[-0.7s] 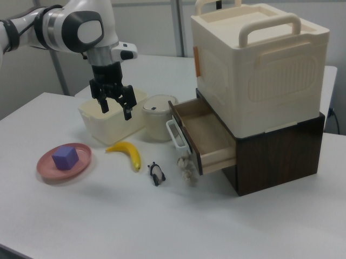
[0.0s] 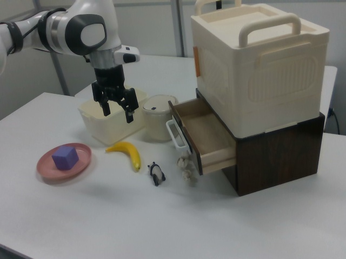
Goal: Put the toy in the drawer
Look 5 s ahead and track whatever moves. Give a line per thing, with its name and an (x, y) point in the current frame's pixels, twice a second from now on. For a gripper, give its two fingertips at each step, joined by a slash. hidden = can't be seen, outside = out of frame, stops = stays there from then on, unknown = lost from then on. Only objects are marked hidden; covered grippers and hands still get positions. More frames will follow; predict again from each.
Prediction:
black and white panda toy: (157, 173) (157, 173) (157, 173) (157, 173) (157, 173) (157, 173) (156, 173) (155, 173) (154, 173) (155, 159) (157, 135)
gripper: (130, 122)/(109, 116) (130, 122)/(109, 116) (131, 122)/(109, 116) (130, 124)/(109, 118) (129, 127)/(109, 123) (147, 144)/(125, 144) (166, 160)/(145, 163) (165, 171)/(146, 174) (165, 174)/(150, 176) (160, 172)/(150, 175) (158, 146)/(147, 149)

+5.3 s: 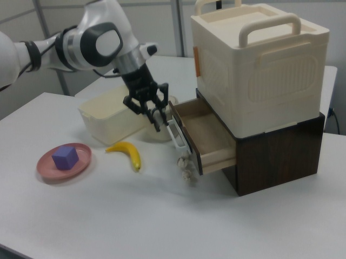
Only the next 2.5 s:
black and white panda toy: (158, 119) (177, 127) (196, 135) (203, 138) stops
gripper: (165, 119)/(154, 122) (192, 111)/(182, 115) (211, 132)/(197, 137) (211, 121)/(193, 127) (169, 121)/(150, 123) (143, 124)/(120, 118)

